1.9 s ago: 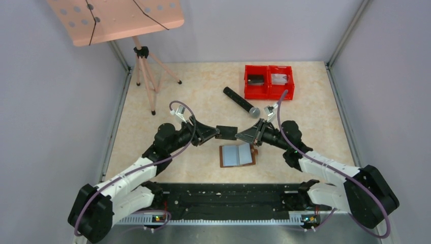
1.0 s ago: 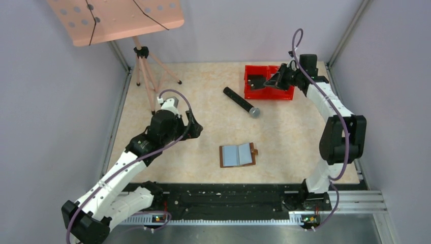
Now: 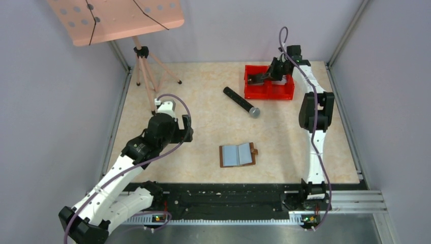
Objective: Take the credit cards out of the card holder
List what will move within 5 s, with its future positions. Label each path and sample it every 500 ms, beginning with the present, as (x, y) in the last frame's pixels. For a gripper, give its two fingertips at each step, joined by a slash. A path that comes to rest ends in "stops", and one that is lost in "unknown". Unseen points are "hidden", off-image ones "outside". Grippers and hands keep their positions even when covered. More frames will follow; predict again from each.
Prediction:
robot's right gripper: (261, 79)/(261, 79) (258, 78)/(258, 78) (259, 76)/(259, 76) (258, 74)/(259, 74) (260, 70)/(263, 72) (264, 75)/(264, 75) (252, 84)/(252, 84) (254, 88)/(254, 88) (254, 87)/(254, 87) stops

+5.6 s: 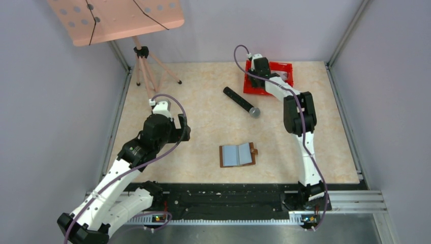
robot's left gripper: (169, 130)/(189, 129) (169, 130)/(189, 129) (169, 130)/(189, 129) (169, 130)/(189, 128) (169, 130)/(189, 128) (170, 130)/(189, 128) (170, 130)/(189, 128) (184, 136)/(200, 135) (203, 152)/(215, 149) (193, 142)/(204, 138) (183, 144)/(194, 138)
robot's right gripper: (253, 83)/(253, 83) (253, 76)/(253, 76) (252, 80)/(252, 80) (253, 81)/(253, 81) (254, 81)/(254, 81) (256, 80)/(256, 80) (256, 79)/(256, 79) (256, 82)/(258, 82) (230, 134)/(235, 134) (223, 151)/(236, 149) (225, 155)/(237, 153)

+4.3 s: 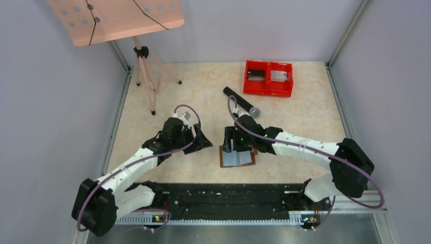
brown card holder with blue sleeves: (238, 155) (236, 156) (234, 156) (232, 157) (229, 159) stops
robot's left gripper: (201, 148)/(212, 144) (185, 142)/(196, 136) (183, 144)/(194, 138) (190, 149)/(201, 144) (203, 152)/(209, 150) (210, 152)/(215, 150) (213, 153)/(216, 151) (216, 153)/(218, 152) (220, 151)/(220, 151) stops
robot's right gripper: (223, 149)/(234, 147) (222, 153)/(235, 151) (227, 153)/(234, 152) (222, 155)/(230, 154) (220, 157)/(227, 157) (219, 159)/(225, 159) (219, 160)/(226, 159) (220, 159)/(226, 159) (221, 159)/(228, 159) (221, 158)/(231, 158) (222, 156)/(231, 155)

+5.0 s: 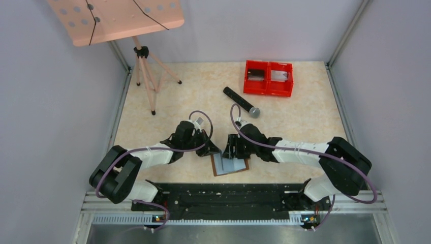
robot's left gripper: (221, 151)/(221, 151) (221, 151)/(221, 151) (222, 152)/(222, 152) (223, 150)/(223, 150) (229, 151)/(232, 149) (219, 138)/(224, 136) (193, 143)/(198, 140) (194, 148)/(199, 145) (197, 148)/(202, 145) (204, 149)/(208, 147) (204, 149)/(208, 146)
robot's right gripper: (223, 156)/(231, 155) (228, 155)/(237, 154) (238, 148)/(245, 147) (228, 147)/(237, 146) (237, 153)/(247, 152) (236, 157)/(246, 155) (218, 161)/(233, 156) stops

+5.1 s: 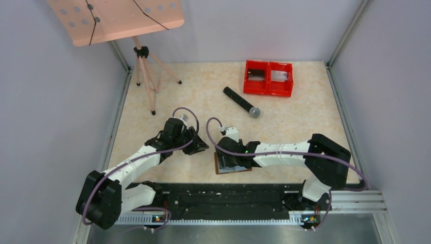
robot's left gripper: (204, 149)/(208, 146) (204, 149)/(208, 147) (209, 154)/(212, 152) (215, 157)/(218, 156) (219, 156)/(222, 155) (217, 157)/(221, 156) (216, 157)/(220, 156) (216, 157)/(220, 156) (216, 158)/(220, 157) (218, 158)/(222, 157) (223, 157)/(227, 155)

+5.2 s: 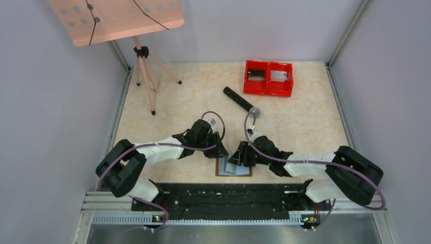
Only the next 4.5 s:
dark gray credit card: (229, 164) (231, 165) (234, 166) (238, 167) (243, 168) stops
robot's left gripper: (225, 156)/(228, 155) (229, 157)/(232, 156) (237, 160)/(240, 159) (240, 162)/(244, 161) (238, 161)/(242, 160) (234, 161)/(239, 160) (235, 160)/(239, 159) (234, 162)/(238, 160) (236, 163)/(240, 161) (237, 163)/(240, 163)
robot's right gripper: (228, 160)/(233, 160) (235, 154)/(243, 154) (246, 152)/(252, 152) (247, 153)/(253, 153) (245, 155)/(249, 155) (247, 166)/(250, 166) stops

